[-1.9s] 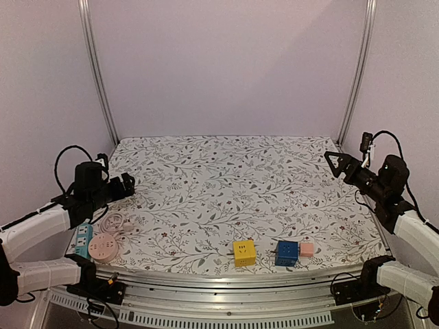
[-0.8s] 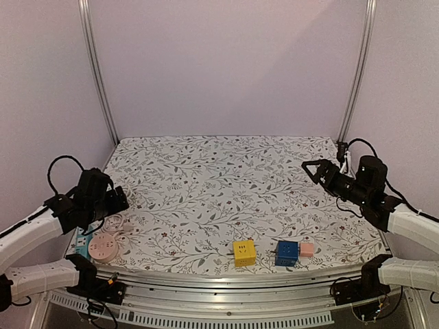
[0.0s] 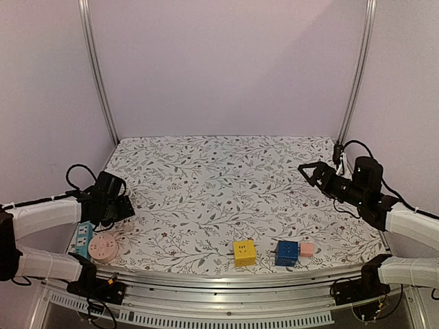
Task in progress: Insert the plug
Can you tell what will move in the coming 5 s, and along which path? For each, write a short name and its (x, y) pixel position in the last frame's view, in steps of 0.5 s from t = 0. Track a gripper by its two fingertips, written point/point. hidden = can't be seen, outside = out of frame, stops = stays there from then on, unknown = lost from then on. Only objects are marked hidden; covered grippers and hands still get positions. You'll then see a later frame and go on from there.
round pink power strip: (103, 247) (103, 247) (108, 246) (124, 243) (149, 232) (178, 222) (197, 216) (206, 214) stops
robot's left gripper: (114, 216)/(131, 209) (117, 223)/(133, 215) (127, 218)/(128, 217) (143, 210)/(145, 209) (174, 200)/(176, 199) (203, 192)/(204, 191) (220, 186)/(222, 185) (226, 184)/(227, 183) (217, 189)/(225, 179) (212, 175)/(227, 160) (191, 170)/(212, 169)

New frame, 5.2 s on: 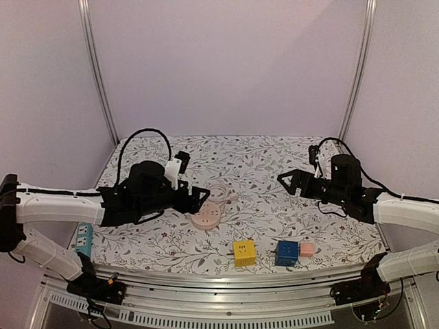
yellow cube plug adapter: (244, 253) (244, 253) (244, 253) (244, 253) (244, 253) (245, 252) (238, 251) (232, 245) (230, 244) stops
robot's left gripper: (188, 185)/(209, 193) (202, 216)/(218, 240) (220, 236)/(228, 264) (234, 235)/(240, 263) (237, 238)/(242, 263) (238, 243)/(241, 260) (232, 242)/(235, 259) (224, 234)/(226, 253) (222, 233)/(224, 252) stops
robot's right gripper: (278, 177)/(296, 181) (267, 193)/(286, 193) (274, 203)/(291, 202) (276, 207)/(293, 206) (275, 209)/(292, 207) (275, 209)/(292, 207) (273, 206)/(290, 206) (252, 217)/(263, 218) (240, 237)/(252, 237) (228, 246)/(243, 244) (224, 241)/(241, 244)

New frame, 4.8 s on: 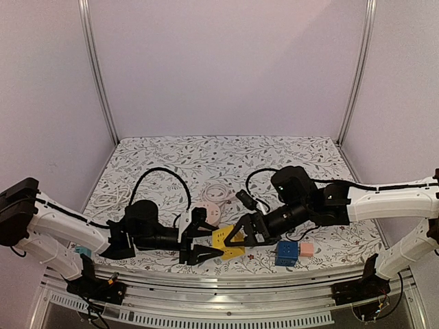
round pink power strip: (206, 215) (206, 215) (206, 215) (206, 215) (206, 215) (206, 215) (206, 215) (206, 219) (207, 224) (209, 229) (220, 240)
yellow cube plug adapter: (228, 243) (226, 241) (225, 241) (225, 240) (228, 236) (239, 223) (252, 223) (256, 225) (259, 227) (262, 228) (264, 232)
robot's left gripper: (220, 232)/(222, 252) (217, 231)/(220, 251) (216, 230)/(220, 251) (216, 230)/(220, 251) (210, 215)/(221, 248) (195, 198)/(216, 221) (185, 187)/(205, 190) (195, 197)/(210, 199) (203, 200)/(212, 201) (205, 212)/(215, 214) (218, 220)/(228, 222)
robot's right gripper: (225, 244)/(242, 245) (218, 233)/(237, 242) (217, 236)/(234, 244) (220, 238)/(233, 245) (223, 236)/(237, 240) (234, 222)/(250, 225) (248, 223)/(263, 225) (255, 227)/(270, 228) (255, 228)/(271, 229) (256, 229)/(272, 230) (258, 234)/(274, 233)

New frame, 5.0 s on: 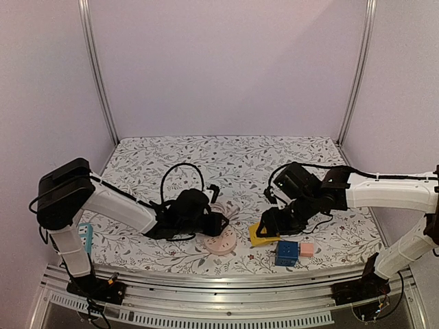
yellow cube plug adapter: (264, 232) (254, 227) (246, 224) (239, 225) (234, 224) (233, 226) stops
robot's left gripper: (218, 220)/(228, 222) (213, 215)/(227, 220) (175, 200)/(201, 206) (161, 198)/(186, 202) (159, 197)/(184, 200) (158, 197)/(183, 200) (158, 197)/(183, 199) (158, 197)/(183, 200) (159, 198)/(184, 200) stops
robot's right gripper: (258, 234)/(274, 233) (247, 228)/(263, 224) (239, 223)/(255, 216) (231, 227)/(247, 220) (224, 225)/(241, 218) (225, 228)/(242, 223) stops

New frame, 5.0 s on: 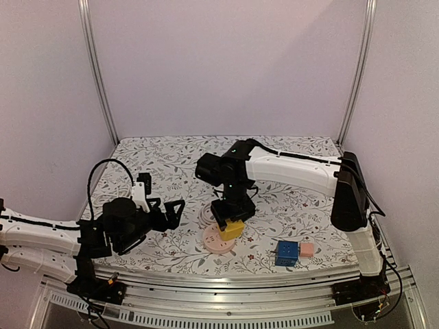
robot's left gripper: (160, 200)/(184, 202) (160, 200)/(184, 202) (160, 200)/(183, 202) (161, 200)/(184, 202) (167, 207)/(190, 210) (173, 210)/(195, 212) stops

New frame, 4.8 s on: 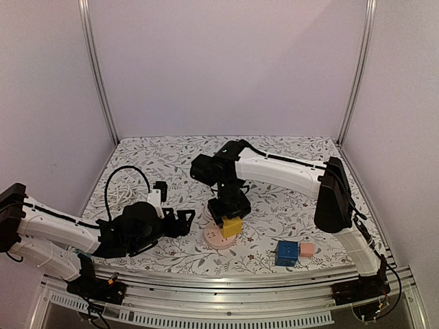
robot's left gripper: (173, 210)/(194, 212) (173, 210)/(194, 212) (173, 210)/(194, 212) (173, 210)/(194, 212) (171, 207)/(195, 211) (182, 204)/(205, 218) (243, 221)/(255, 252) (275, 237)/(280, 268) (280, 235)/(283, 263) (283, 237)/(284, 258) (283, 242)/(284, 260)
robot's right gripper: (222, 230)/(239, 223) (222, 229)/(239, 223) (214, 227)/(241, 218) (212, 218)/(241, 210) (222, 200)/(253, 195) (257, 207)/(287, 203) (267, 205)/(293, 201) (297, 196)/(318, 194) (287, 205)/(310, 201) stops

